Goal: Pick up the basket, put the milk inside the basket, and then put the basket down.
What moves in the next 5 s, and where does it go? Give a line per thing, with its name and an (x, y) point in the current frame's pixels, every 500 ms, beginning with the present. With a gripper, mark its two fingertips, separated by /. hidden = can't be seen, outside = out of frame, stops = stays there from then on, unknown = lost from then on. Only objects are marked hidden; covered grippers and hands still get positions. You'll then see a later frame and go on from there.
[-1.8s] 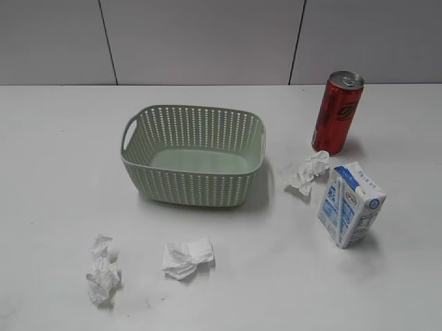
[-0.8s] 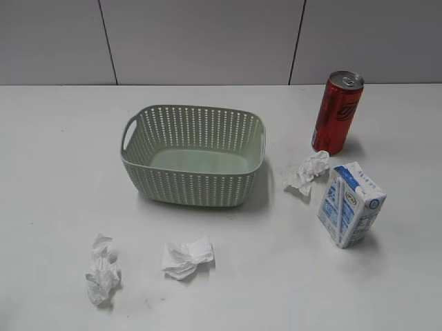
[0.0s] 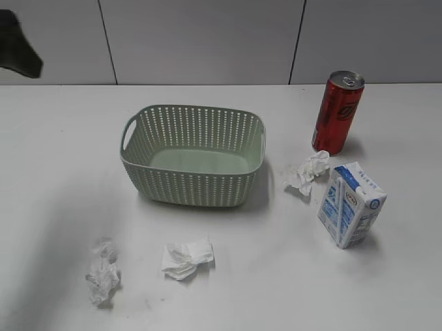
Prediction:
green perforated basket: (193, 156) (193, 156) (193, 156) (193, 160) (188, 150) (182, 136) stops
blue and white milk carton: (352, 205) (352, 205) (352, 205) (352, 205) (352, 205) (352, 205) (352, 205) (352, 205) (352, 205) (356, 194) (343, 121)
robot's left gripper: (1, 75)/(45, 76) (113, 112)/(148, 115) (129, 151)/(155, 155) (142, 153)/(142, 153) (122, 129)/(122, 129) (119, 128)/(119, 128) stops
robot's right gripper: outside outside outside outside outside outside (436, 98)/outside (337, 177)/(376, 162) (325, 215)/(355, 204) (334, 211)/(352, 205) (318, 109)/(338, 105)

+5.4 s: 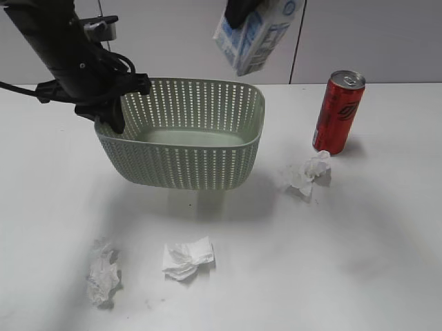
green perforated basket: (182, 133) (182, 133) (180, 138) (182, 136) (187, 132) (189, 129) (189, 130) (189, 128) (192, 137) (193, 146) (194, 154)
blue and white milk carton: (258, 27) (223, 117) (215, 124) (217, 121) (221, 116) (224, 112) (223, 113) (224, 111) (224, 120) (225, 131) (225, 141)
robot's left gripper: (120, 130)/(120, 130) (120, 129)/(120, 129) (118, 130)/(118, 130) (119, 130)/(119, 130) (127, 125)/(127, 125) (128, 125)/(128, 125) (127, 126)/(127, 126) (128, 125)/(128, 125) (131, 132)/(131, 132) (139, 145)/(139, 145) (128, 148)/(156, 144)
robot's right gripper: (227, 31)/(247, 28) (199, 128)/(216, 123) (199, 95)/(234, 85) outside outside outside stops

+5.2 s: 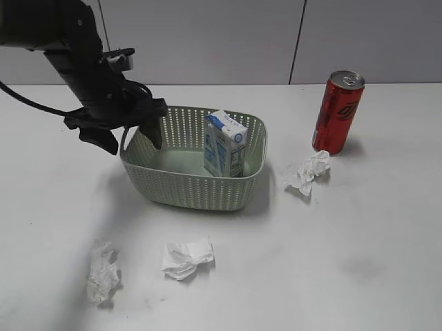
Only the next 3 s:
robot's left gripper: (120, 150)/(158, 145) (64, 92)/(108, 93) outside/(0, 139) outside outside outside outside

